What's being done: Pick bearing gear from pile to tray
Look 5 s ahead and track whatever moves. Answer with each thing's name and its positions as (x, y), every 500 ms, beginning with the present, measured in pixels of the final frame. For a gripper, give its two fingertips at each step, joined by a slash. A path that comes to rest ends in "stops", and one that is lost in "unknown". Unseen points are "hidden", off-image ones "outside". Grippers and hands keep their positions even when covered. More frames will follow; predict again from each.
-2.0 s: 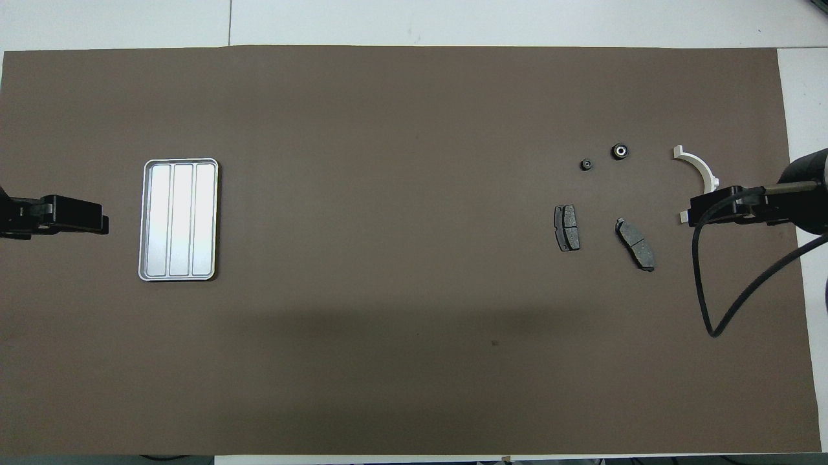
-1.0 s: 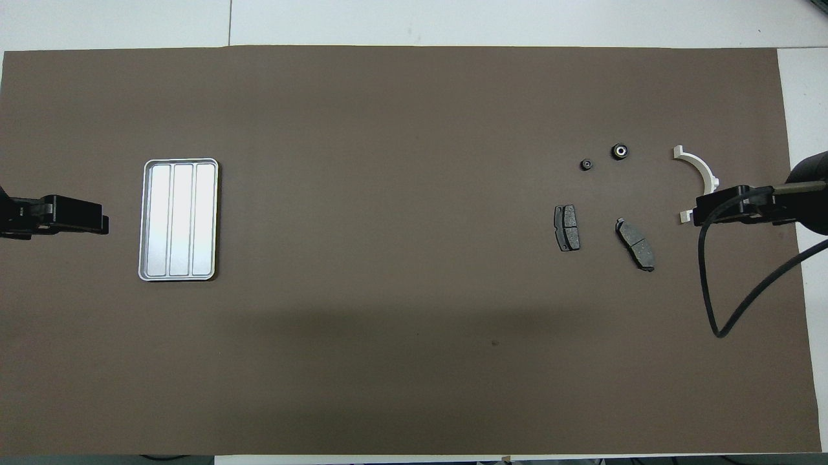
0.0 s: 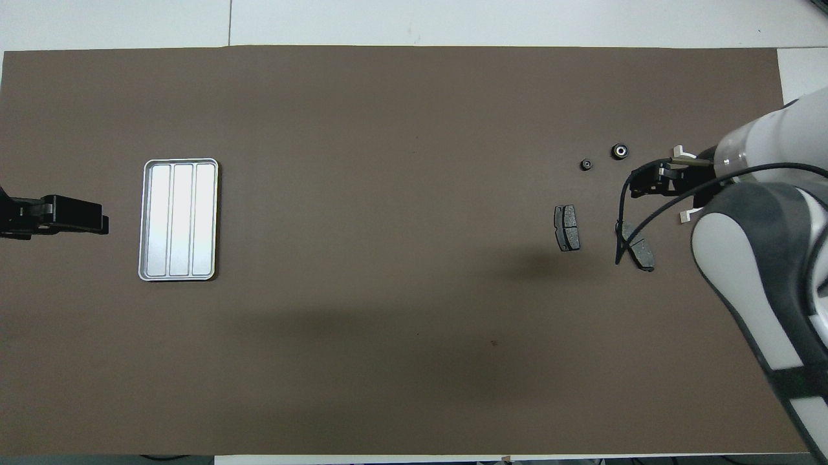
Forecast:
robot's left gripper: (99, 224)/(25, 230) (104, 224)/(30, 229) (106, 223)/(32, 228) (125, 212)/(54, 215) (131, 212)/(61, 216) (130, 212)/(60, 215) (127, 203)/(56, 207) (119, 169)/(48, 178) (125, 179)/(56, 191) (130, 180)/(61, 192) (134, 180)/(67, 193)
robot's right gripper: (689, 200)/(632, 190) (639, 183)/(593, 171) (608, 172)/(565, 159) (603, 162)/(564, 151) (599, 164)/(569, 154) (593, 163)/(574, 157) (590, 162)/(579, 158) (615, 158)/(603, 156) (582, 170)/(567, 166) (423, 224)/(412, 215) (385, 244)/(376, 236)

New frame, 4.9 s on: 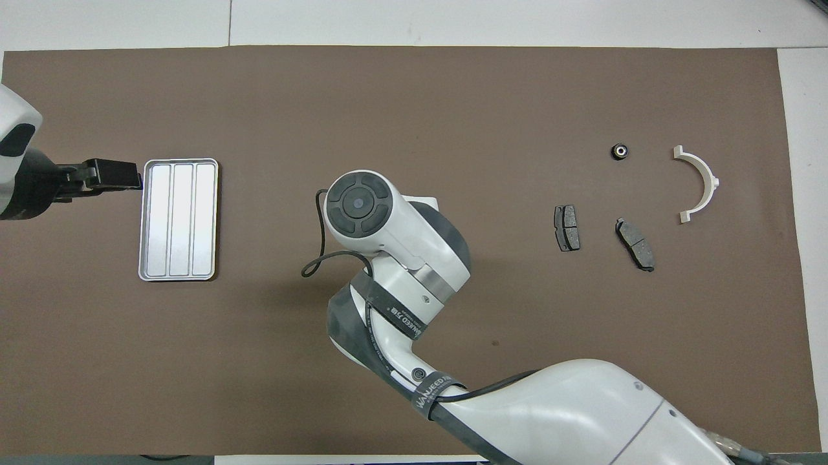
small black bearing gear: hidden hidden hidden (374, 243) (374, 243) hidden hidden hidden hidden hidden (196, 183)
robot's left gripper: (133, 180)/(65, 192) (135, 181)/(68, 193) (175, 189)/(112, 199) (206, 188)/(144, 200) (347, 211)/(296, 219) (383, 221)/(338, 230) (392, 234)/(348, 242) (391, 239)/(347, 247) (379, 240)/(359, 244) (347, 202)/(335, 204) (143, 186)/(129, 185)
robot's right gripper: (391, 243)/(382, 235) (381, 241)/(373, 234) (392, 243)/(376, 229) (511, 184)/(470, 155) (633, 160)/(588, 140) (644, 161)/(601, 147) (641, 165)/(599, 152) (626, 160)/(607, 154) (624, 159)/(609, 155) (640, 167)/(623, 163) (568, 182)/(548, 177)

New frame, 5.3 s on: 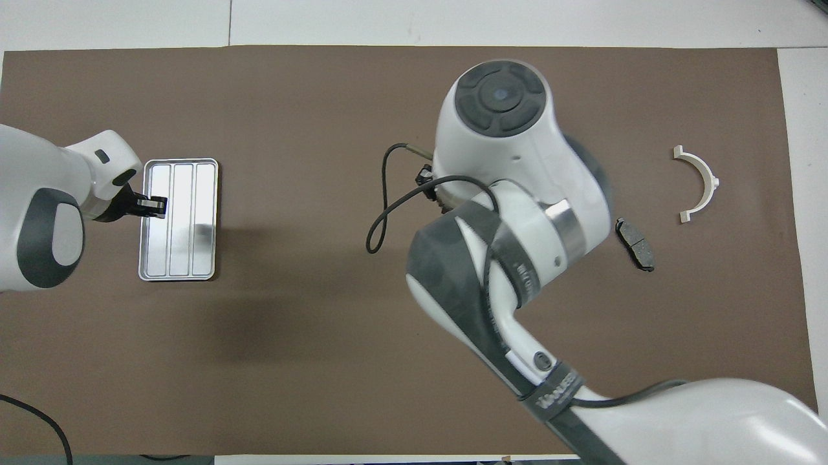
small black bearing gear: (162, 208) (180, 229) (184, 237) (181, 239) (181, 239) hidden hidden (181, 239) stops
robot's left gripper: (160, 211)/(147, 210) (175, 229)/(163, 229) (180, 238)/(168, 237) (183, 238)/(172, 237) (185, 237)/(172, 236) (273, 201)/(227, 207) (381, 230)/(335, 240) (399, 216)/(358, 226) (404, 222)/(364, 230) (408, 237)/(368, 244) (395, 236)/(379, 240)
robot's right gripper: (463, 221)/(446, 210) (399, 254)/(385, 243) (395, 246)/(382, 236) (401, 247)/(380, 230) (449, 204)/(416, 171) (565, 159)/(514, 144) (621, 145)/(566, 145) (641, 141)/(586, 147) (712, 158)/(649, 165) (770, 191)/(695, 198) (754, 197)/(683, 199)

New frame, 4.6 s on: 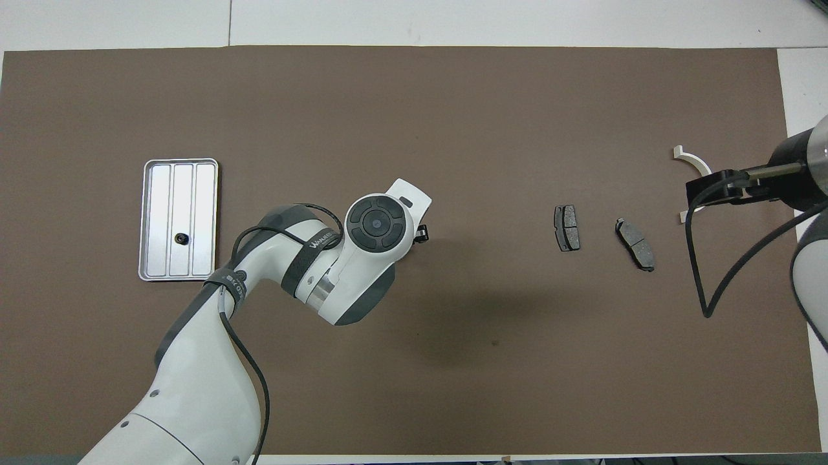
larger black bearing gear: hidden hidden (304, 178) (201, 182) (169, 183) (179, 190) stops
robot's left gripper: (407, 237)/(369, 244) (393, 232)/(377, 236) (293, 192)/(272, 193) (135, 187)/(114, 185) (174, 186)/(157, 184) (172, 190)/(156, 188) (181, 199)/(165, 198) (186, 198)/(170, 197) (199, 195)/(157, 193) (125, 131)/(67, 139) (71, 210)/outside
robot's right gripper: (769, 192)/(694, 199) (750, 198)/(679, 199) (750, 198)/(679, 199) (751, 198)/(681, 198) (755, 198)/(684, 198) stops

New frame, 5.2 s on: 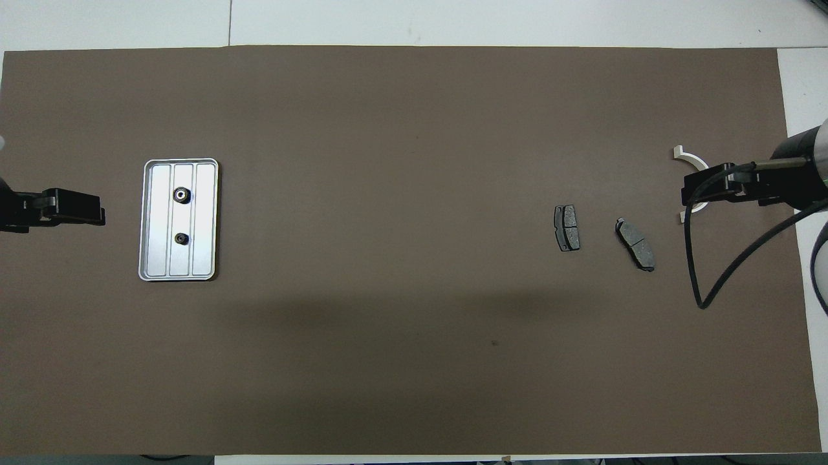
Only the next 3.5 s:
robot's left gripper: (94, 216)/(21, 224) (140, 202)/(68, 201) (140, 189)/(67, 187) (89, 171)/(14, 176) (61, 181)/outside (70, 185)/outside (67, 189)/outside (77, 193)/(2, 197)

